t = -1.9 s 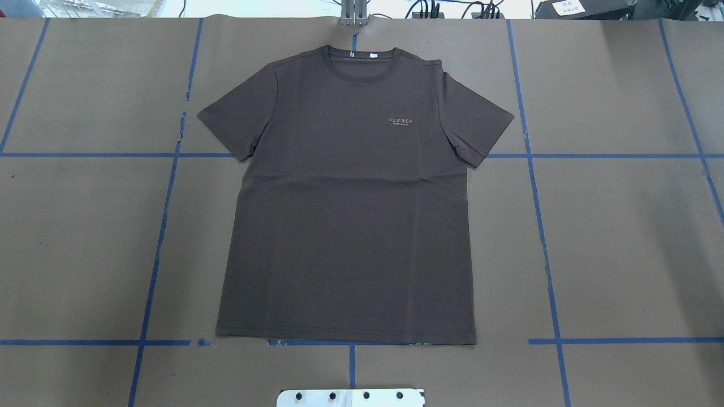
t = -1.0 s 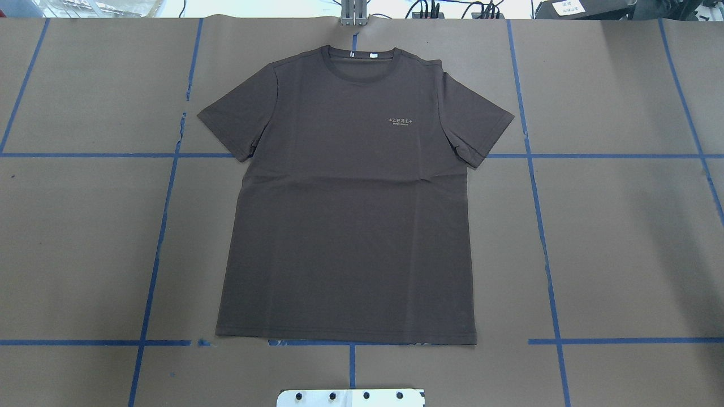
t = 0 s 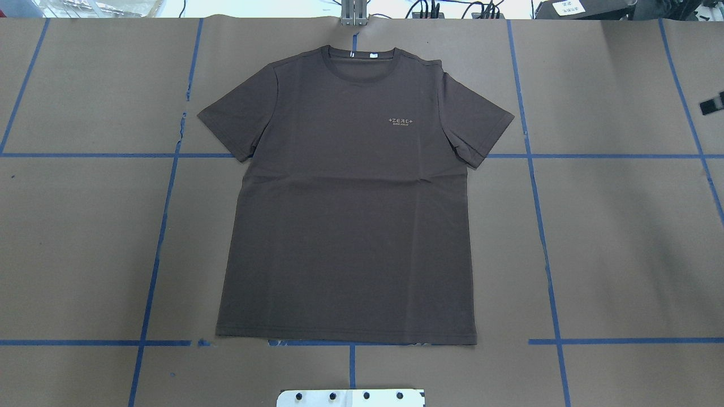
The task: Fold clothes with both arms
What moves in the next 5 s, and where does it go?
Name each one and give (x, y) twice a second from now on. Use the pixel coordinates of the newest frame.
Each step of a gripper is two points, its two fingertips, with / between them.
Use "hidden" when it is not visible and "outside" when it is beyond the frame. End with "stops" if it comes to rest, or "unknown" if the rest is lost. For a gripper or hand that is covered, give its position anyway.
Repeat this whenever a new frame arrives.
robot's right gripper: (702, 109)/outside (592, 74)/(631, 71) (505, 83)/(540, 85) (490, 95)/(522, 97) (488, 107)/(518, 108) (488, 111)/(517, 112) (489, 112)/(516, 113) (494, 109)/(497, 110) (470, 97)/(471, 97) (420, 100)/(420, 100) (416, 98)/(417, 98)

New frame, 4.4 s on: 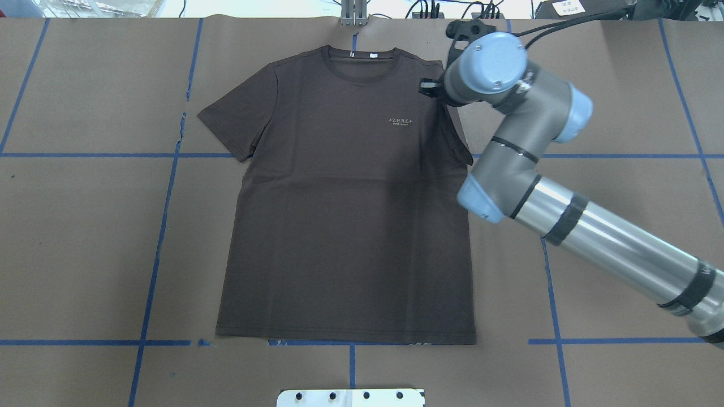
robot's left gripper: outside outside outside outside outside/(9, 94) (96, 83)/(136, 88) (151, 96)/(175, 93) (191, 105)/(207, 102) (198, 104)/(214, 103) stops
robot's right gripper: (430, 99)/(430, 99) (412, 98)/(413, 98) (416, 96)/(422, 97) (402, 74)/(436, 77) (446, 61)/(489, 60) (530, 70)/(574, 65) (567, 78)/(610, 73) stops

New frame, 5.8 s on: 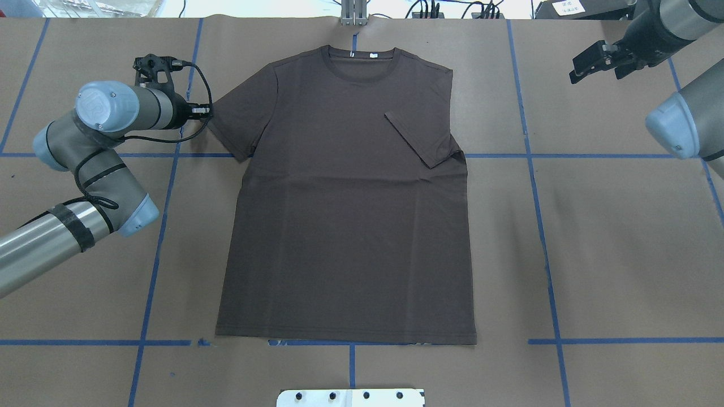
robot's left gripper: (196, 113)/(212, 113) (194, 116)/(211, 116) (198, 116)/(212, 115) (199, 115)/(213, 115) (207, 114)/(207, 114) (225, 109)/(225, 109) (277, 118)/(278, 118) (295, 113)/(295, 113) (285, 109)/(309, 109) (252, 133)/(293, 137) (241, 186)/(281, 190)
robot's right gripper: (573, 80)/(615, 75) (573, 80)/(615, 76) (573, 81)/(615, 76) (574, 81)/(616, 77) (574, 81)/(616, 77) (574, 81)/(616, 77) (574, 82)/(616, 77) (574, 81)/(616, 77) (563, 81)/(605, 77) (514, 112)/(558, 112) (458, 194)/(504, 199)

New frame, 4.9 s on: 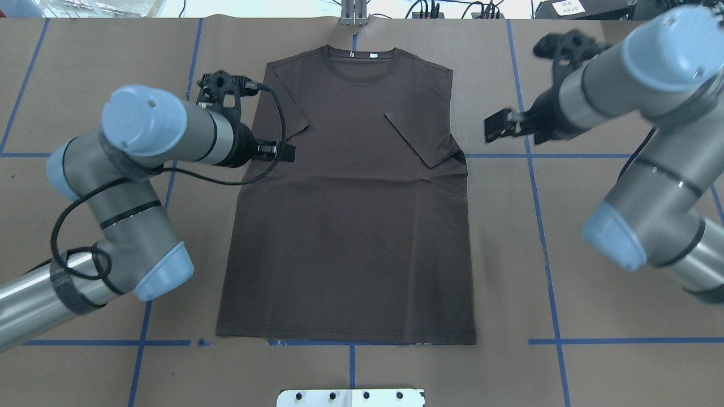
robot's left gripper: (244, 175)/(285, 178) (231, 231)/(269, 232) (227, 287)/(250, 286) (215, 307)/(238, 306) (213, 315)/(236, 315) (214, 319)/(237, 319) (214, 320)/(238, 320) (215, 325)/(238, 325) (215, 327)/(239, 328) (222, 329)/(234, 329) (229, 329)/(230, 329)
robot's right gripper: (464, 175)/(510, 179) (469, 260)/(515, 267) (475, 290)/(522, 296) (473, 296)/(521, 301) (473, 294)/(521, 300) (473, 293)/(521, 299) (473, 292)/(521, 298) (473, 292)/(521, 298) (473, 291)/(521, 297) (473, 291)/(521, 297) (468, 297)/(515, 304)

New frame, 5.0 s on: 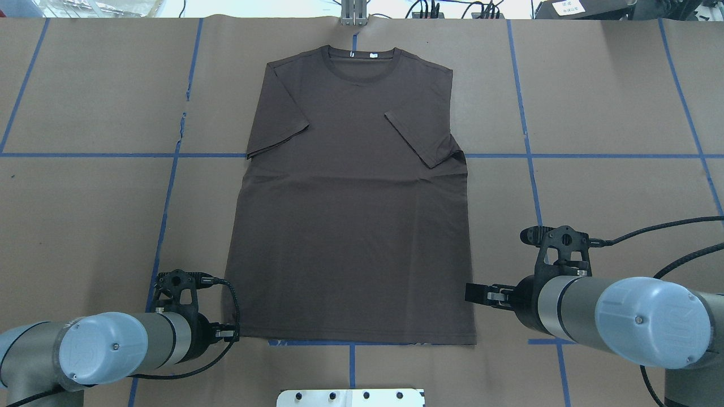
robot's right gripper: (467, 299)/(513, 306) (445, 317)/(487, 325) (439, 323)/(481, 330) (444, 324)/(483, 331) (448, 323)/(480, 329) (450, 324)/(478, 330) (458, 327)/(467, 329) (462, 328)/(474, 330) (459, 330)/(488, 335) (460, 331)/(485, 337) (469, 333)/(473, 334)

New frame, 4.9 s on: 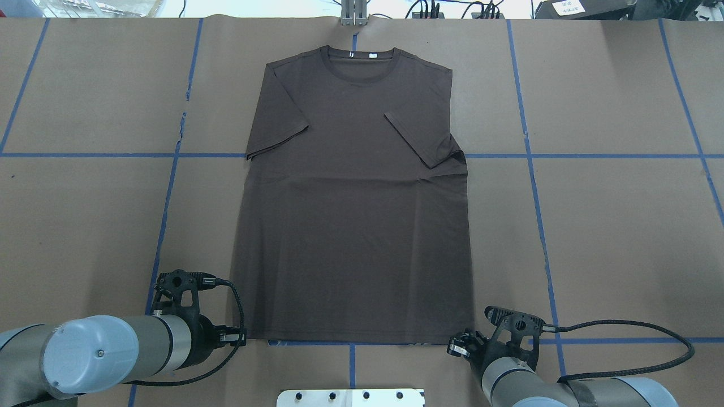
dark brown T-shirt: (353, 200) (356, 205) (357, 221) (356, 258) (356, 246) (353, 214) (353, 206) stops
robot's left gripper: (237, 332)/(239, 332) (239, 332)/(240, 332) (230, 347)/(231, 347) (186, 381)/(188, 381) (210, 294)/(211, 294) (219, 197)/(221, 197) (239, 157)/(240, 157) (243, 152)/(244, 152) (242, 153)/(243, 153) (233, 152)/(254, 154) (212, 164)/(252, 169)
robot's right gripper: (466, 333)/(476, 335) (470, 333)/(471, 333) (494, 344)/(496, 344) (532, 358)/(534, 359) (510, 293)/(512, 293) (490, 201)/(491, 201) (465, 161)/(467, 162) (458, 158)/(459, 158) (460, 158)/(461, 159) (455, 157)/(474, 161) (447, 154)/(488, 156)

